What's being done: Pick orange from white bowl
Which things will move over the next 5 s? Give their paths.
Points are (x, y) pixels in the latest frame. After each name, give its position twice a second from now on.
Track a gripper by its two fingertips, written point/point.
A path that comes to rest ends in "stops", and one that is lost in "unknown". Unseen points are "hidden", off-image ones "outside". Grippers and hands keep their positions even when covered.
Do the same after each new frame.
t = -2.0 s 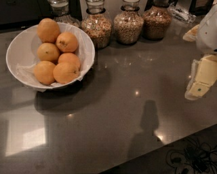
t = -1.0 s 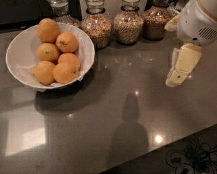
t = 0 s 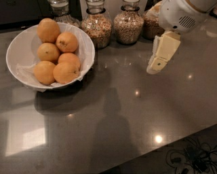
robot gripper: (151, 71)/(147, 15) (128, 61)/(127, 7) (112, 52)/(112, 3) (99, 43)/(100, 1) (91, 40)/(93, 0) (83, 42)/(85, 2) (70, 48)/(71, 7) (66, 49)/(67, 10) (59, 51)/(61, 12) (54, 48)/(56, 8) (51, 44)/(52, 6)

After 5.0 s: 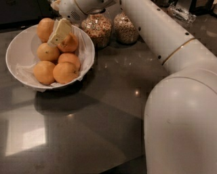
orange: (48, 31) (48, 31) (48, 31) (48, 31) (48, 31) (48, 30) (48, 30) (48, 27) (49, 20) (51, 14) (53, 17)
robot gripper: (51, 44)/(52, 6) (50, 43)/(51, 9) (51, 43)/(51, 11) (48, 42)/(48, 14) (47, 41)/(46, 16) (46, 41)/(45, 18) (45, 40)/(44, 19) (45, 36)/(43, 16) (47, 28)/(42, 7) (49, 22)/(43, 2) (52, 24)/(46, 4)

